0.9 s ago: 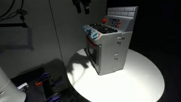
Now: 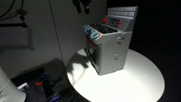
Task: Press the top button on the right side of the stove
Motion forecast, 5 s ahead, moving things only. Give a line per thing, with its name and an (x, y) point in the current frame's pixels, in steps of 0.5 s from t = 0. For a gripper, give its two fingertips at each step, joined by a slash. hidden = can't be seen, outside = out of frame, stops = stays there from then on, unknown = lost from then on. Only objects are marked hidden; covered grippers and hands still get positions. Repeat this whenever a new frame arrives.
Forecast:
black robot gripper: (80, 13)/(87, 14) (83, 12)/(91, 13) (91, 12)/(98, 12) (99, 13)/(105, 14) (106, 16)/(111, 17) (112, 19)/(117, 20) (114, 20)/(120, 22) (117, 21)/(122, 22) (118, 22)/(123, 24) stops

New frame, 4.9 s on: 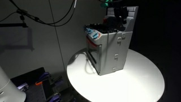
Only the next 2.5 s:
black robot gripper: (119, 22)/(125, 24) (118, 22)/(124, 24) (111, 18)/(117, 19) (99, 11)/(106, 12) (77, 1)/(84, 2) outside

